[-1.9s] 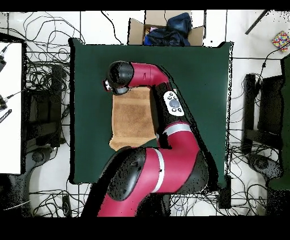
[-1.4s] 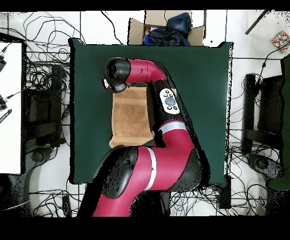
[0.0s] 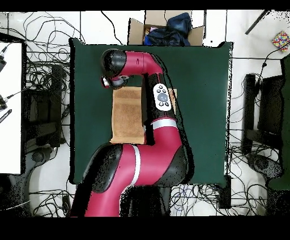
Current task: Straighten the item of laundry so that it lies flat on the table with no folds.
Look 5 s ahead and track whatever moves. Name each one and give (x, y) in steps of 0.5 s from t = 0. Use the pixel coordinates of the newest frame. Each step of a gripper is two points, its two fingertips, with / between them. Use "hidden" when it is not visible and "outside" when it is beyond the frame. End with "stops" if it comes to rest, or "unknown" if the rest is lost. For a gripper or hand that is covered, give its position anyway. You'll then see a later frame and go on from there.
tan towel: (144, 118) (144, 118) (144, 118) (144, 118) (144, 118) (144, 118) (144, 118) (144, 118) (145, 117) (145, 111) (143, 106)
gripper: (109, 89)/(116, 86) (110, 90)/(117, 88) (111, 91)/(118, 88) (111, 91)/(118, 88) (111, 91)/(118, 88) (115, 90)/(117, 90) (118, 91)/(118, 91) (121, 92)/(121, 92) (128, 87)/(128, 87) (135, 78)/(135, 78) (133, 72)/(133, 72)

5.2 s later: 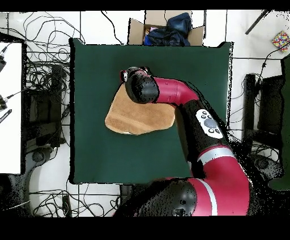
tan towel: (143, 104) (139, 97) (134, 87) (132, 83) (131, 81) (128, 74) (127, 70) (130, 73) (129, 79) (127, 90) (127, 96)
gripper: (130, 70)/(130, 70) (122, 64)/(122, 64) (117, 54)/(117, 54) (116, 53)/(116, 53) (115, 51)/(115, 51) (114, 43)/(114, 43) (118, 40)/(118, 40) (125, 47)/(125, 47) (125, 60)/(125, 60) (120, 76)/(120, 76) (110, 90)/(110, 90)

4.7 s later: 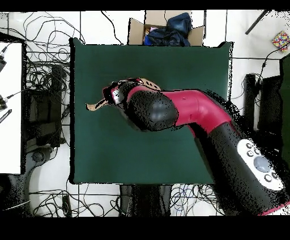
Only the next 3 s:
tan towel: (126, 93) (127, 97) (129, 102) (131, 105) (130, 107) (129, 109) (129, 111)
gripper: (116, 82)/(116, 82) (112, 90)/(112, 90) (126, 96)/(126, 96) (132, 109)/(132, 109) (131, 120)/(131, 120) (124, 125)/(124, 125) (124, 131)/(124, 131)

